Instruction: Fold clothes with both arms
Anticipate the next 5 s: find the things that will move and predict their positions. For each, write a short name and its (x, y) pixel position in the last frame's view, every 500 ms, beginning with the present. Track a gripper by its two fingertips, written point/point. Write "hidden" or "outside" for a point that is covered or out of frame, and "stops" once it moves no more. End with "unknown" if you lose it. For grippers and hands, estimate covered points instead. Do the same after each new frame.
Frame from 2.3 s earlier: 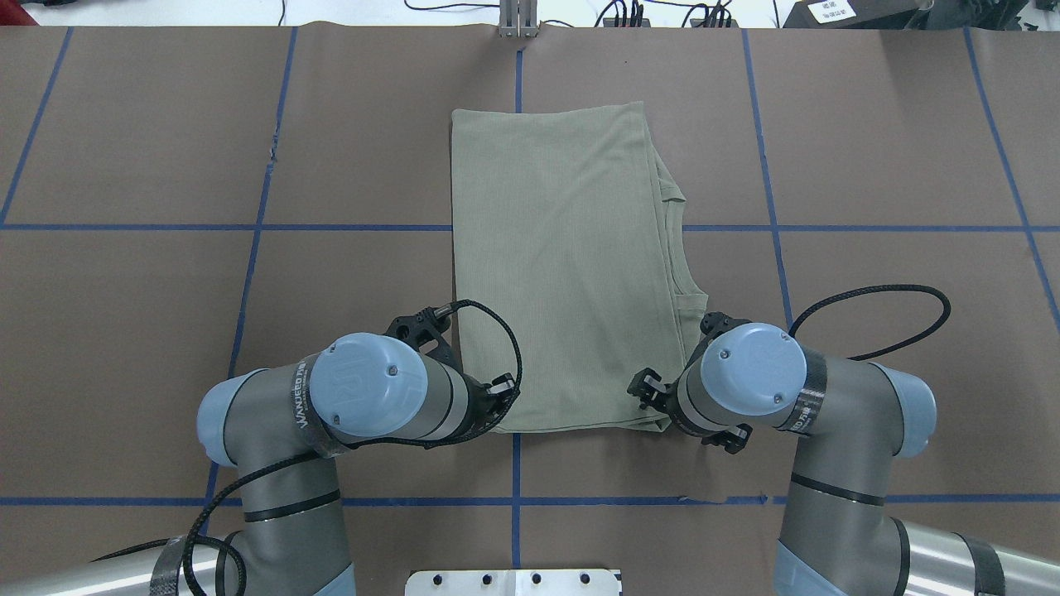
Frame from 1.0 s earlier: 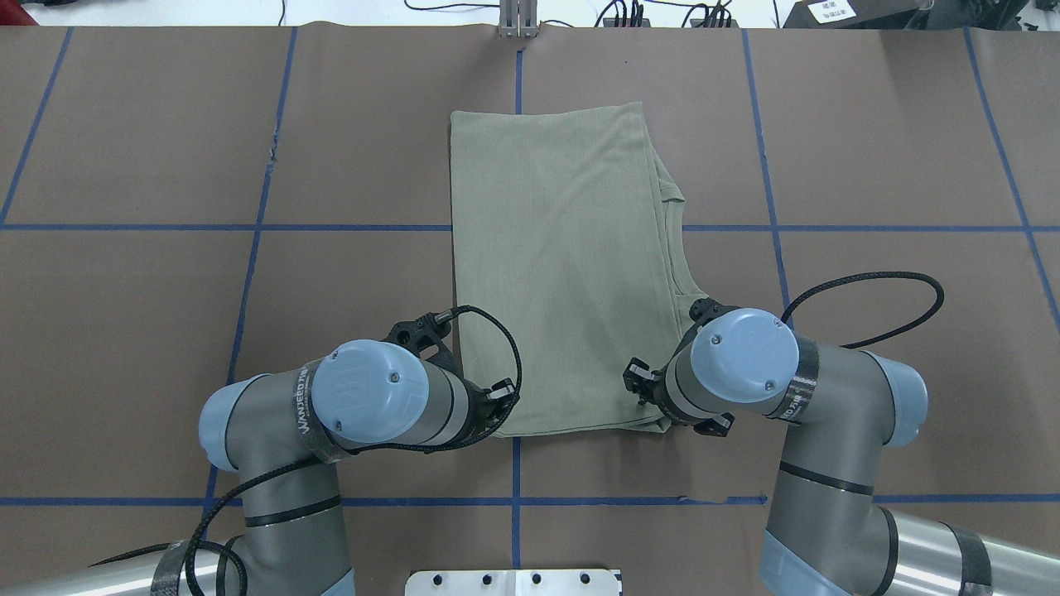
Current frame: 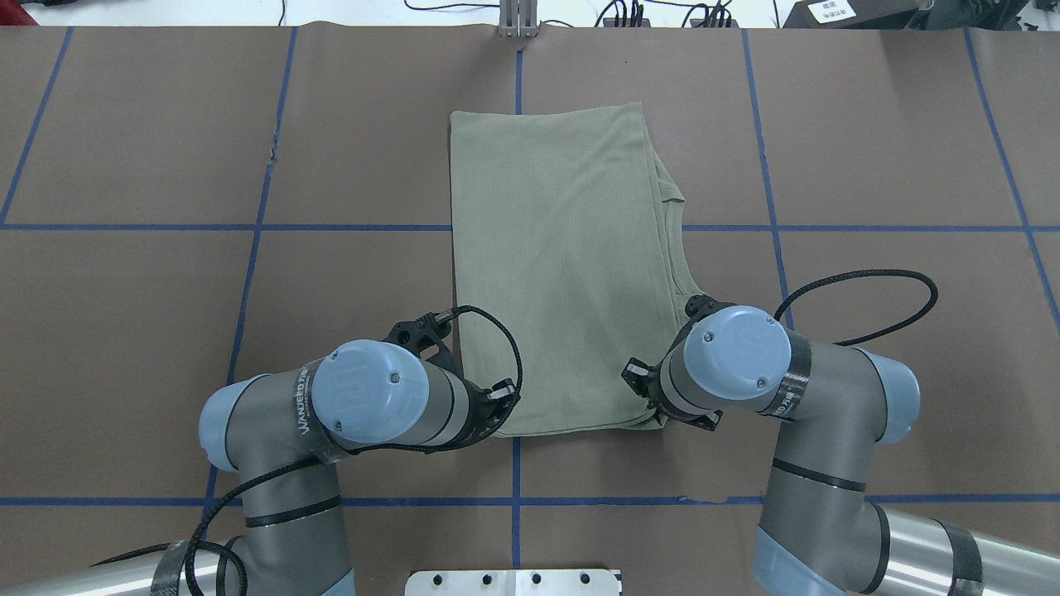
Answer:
olive green shirt: (568, 273) (563, 284) (554, 315) (551, 330) (550, 296) (553, 274) (552, 264) (546, 256) stops
robot's left gripper: (491, 423)/(494, 421) (492, 425)/(495, 423) (489, 473)/(492, 471) (487, 486)/(490, 484) (464, 387)/(467, 385) (459, 301)/(462, 299) (457, 243)/(460, 242) (457, 209)/(460, 207) (430, 173)/(439, 167) (390, 165)/(440, 136) (356, 159)/(410, 132)
robot's right gripper: (650, 401)/(661, 407) (651, 399)/(652, 400) (650, 428)/(652, 429) (643, 441)/(644, 441) (637, 336)/(638, 337) (634, 234)/(635, 234) (624, 194)/(625, 195) (616, 189)/(617, 190) (605, 183)/(616, 192) (583, 152)/(626, 185) (549, 160)/(601, 193)

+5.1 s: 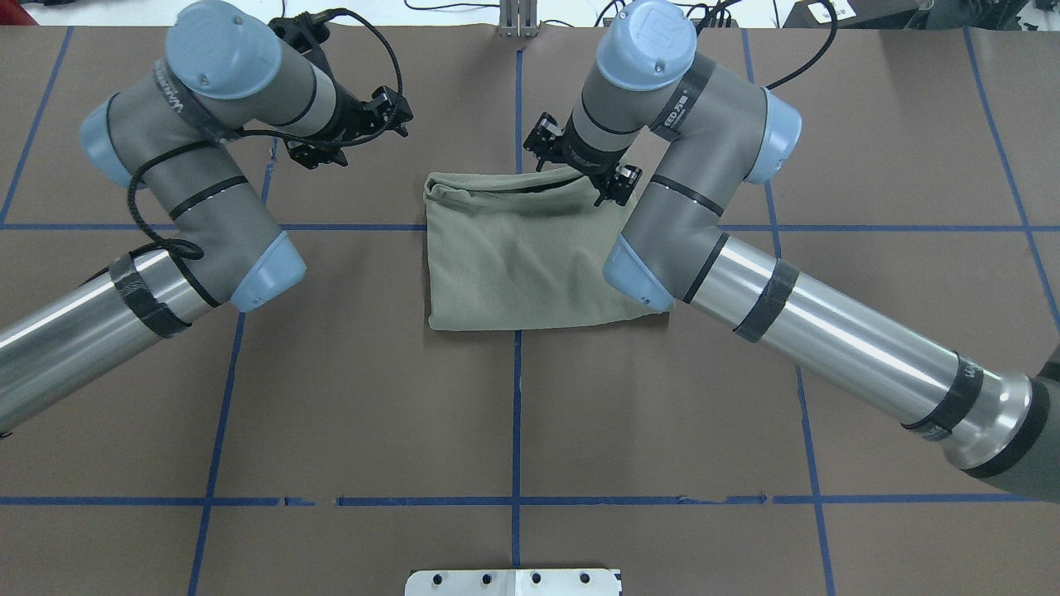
robot's left gripper: (346, 159)/(401, 133) (317, 162)/(374, 136) (312, 165)/(368, 138) (277, 165)/(335, 146) (128, 144)/(191, 143) outside outside outside outside outside outside
robot's right gripper: (542, 170)/(596, 201) (514, 236)/(572, 245) (510, 228)/(568, 228) (559, 188)/(617, 185) (699, 163)/(757, 154) (866, 172)/(924, 158) (1030, 201)/outside outside outside outside outside

